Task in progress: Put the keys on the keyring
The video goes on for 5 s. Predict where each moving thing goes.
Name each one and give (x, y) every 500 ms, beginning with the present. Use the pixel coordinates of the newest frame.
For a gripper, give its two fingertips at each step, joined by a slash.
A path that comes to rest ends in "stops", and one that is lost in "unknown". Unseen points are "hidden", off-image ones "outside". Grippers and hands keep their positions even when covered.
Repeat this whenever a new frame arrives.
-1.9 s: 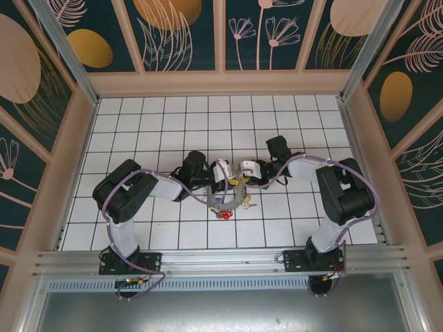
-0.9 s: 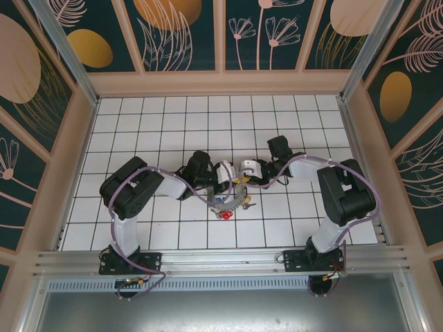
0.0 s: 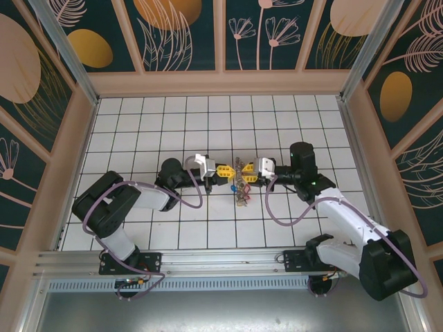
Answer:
large metal keyring with tagged keys: (239, 181) (237, 185) (237, 190) (236, 191) (236, 190) (235, 188) (233, 186) stops

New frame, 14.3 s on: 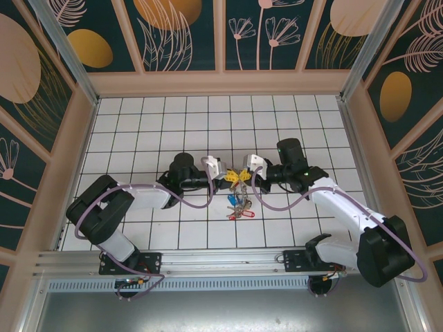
robot's right gripper: (240, 177)/(240, 177) (245, 176)/(246, 170) (244, 185)/(245, 179) (242, 182)/(242, 182) (243, 182)/(243, 181) (241, 179)/(241, 179) (246, 179)/(253, 158) (273, 152)/(285, 153) (266, 177)/(275, 178) (269, 180)/(275, 179) (268, 175)/(273, 175)

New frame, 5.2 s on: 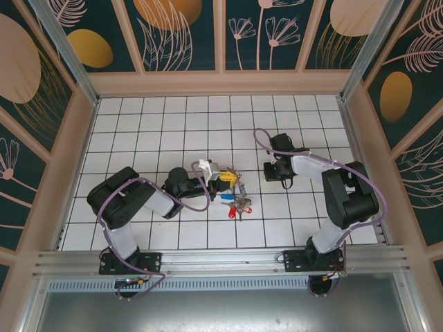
silver key with pale tag: hidden hidden hidden (243, 180) (248, 176) hidden hidden hidden hidden (264, 173) hidden
robot's right gripper: (269, 176)/(271, 176) (264, 172)/(265, 172) (253, 176)/(253, 176) (246, 179)/(246, 179) (243, 176)/(243, 176) (276, 171)/(276, 171) (269, 181)/(269, 181) (266, 177)/(271, 175) (264, 183)/(270, 180) (265, 181)/(269, 179) (266, 177)/(267, 177)

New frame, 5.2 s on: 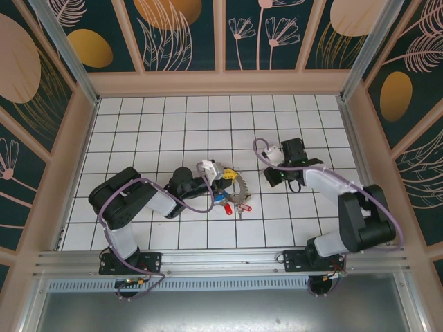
large metal keyring with tagged keys: (232, 186) (231, 187) (230, 188) (230, 188) (229, 188) (228, 188) (230, 187) (232, 187) (236, 188) (239, 190) (239, 192)
robot's right gripper: (266, 173)/(266, 173) (254, 177)/(254, 177) (247, 181)/(247, 181) (243, 178)/(243, 178) (243, 176)/(243, 176) (243, 176)/(243, 176) (246, 178)/(248, 176) (250, 172)/(252, 168) (247, 179)/(248, 173) (244, 181)/(244, 176) (244, 180)/(244, 180)

